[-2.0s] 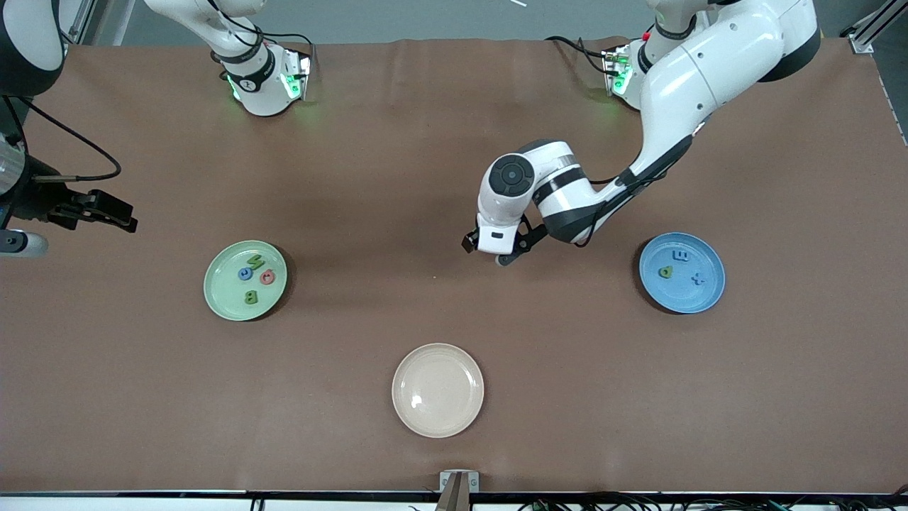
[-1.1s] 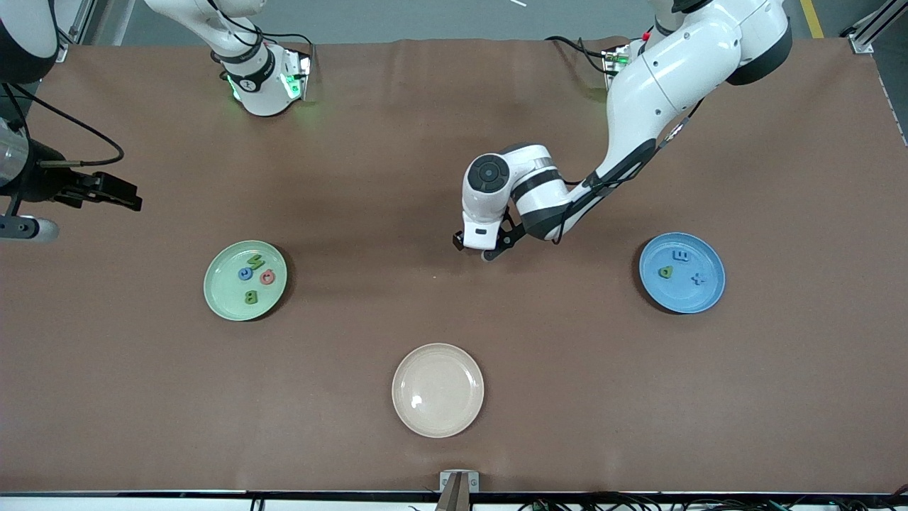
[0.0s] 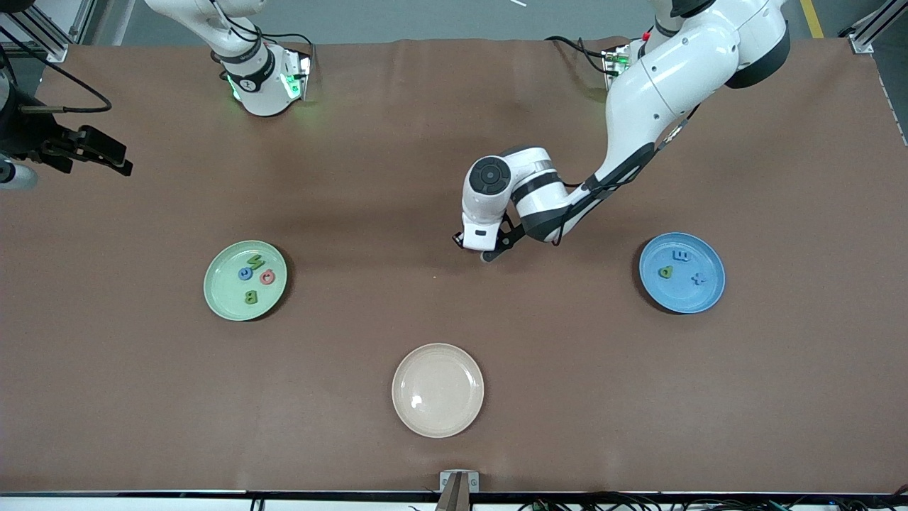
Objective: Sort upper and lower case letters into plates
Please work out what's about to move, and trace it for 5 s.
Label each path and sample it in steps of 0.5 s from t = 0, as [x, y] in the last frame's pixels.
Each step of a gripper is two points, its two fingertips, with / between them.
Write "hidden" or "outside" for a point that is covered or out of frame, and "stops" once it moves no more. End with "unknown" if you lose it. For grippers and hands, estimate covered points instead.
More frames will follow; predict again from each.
robot's left gripper: [467, 243]/[484, 230] [469, 241]/[480, 234] [471, 241]/[478, 235] [473, 243]/[481, 237] [530, 244]/[540, 238] [613, 252]/[625, 248] [669, 257]/[680, 255] [682, 261]/[693, 261] [685, 267]/[696, 266] [676, 279]/[687, 278] [678, 282]/[688, 281]

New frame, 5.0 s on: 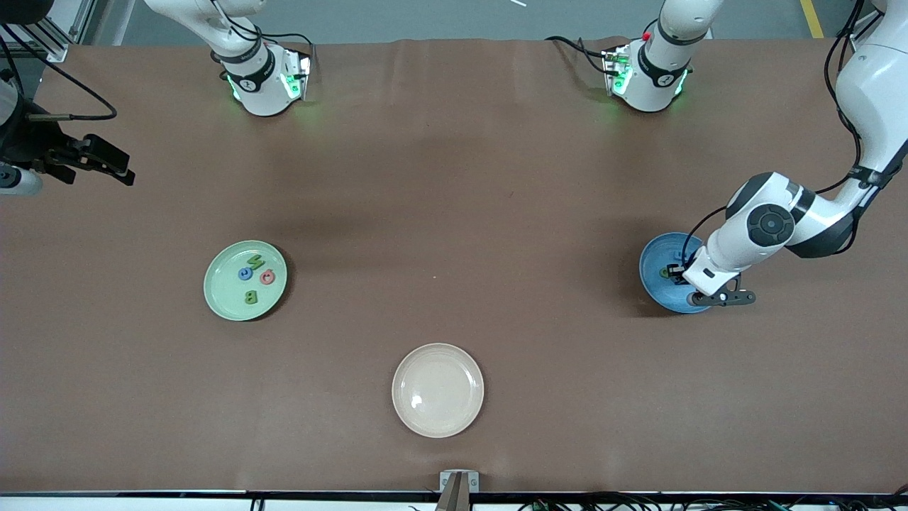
robot's left gripper: [678, 282]/[688, 281] [668, 282]/[699, 281] [664, 285]/[700, 283] [700, 276]/[741, 275] [721, 249]/[765, 248] [765, 218]/[817, 215] [781, 206]/[835, 202] [789, 203]/[843, 198] [794, 206]/[850, 201] [800, 206]/[856, 201] [790, 206]/[848, 203]

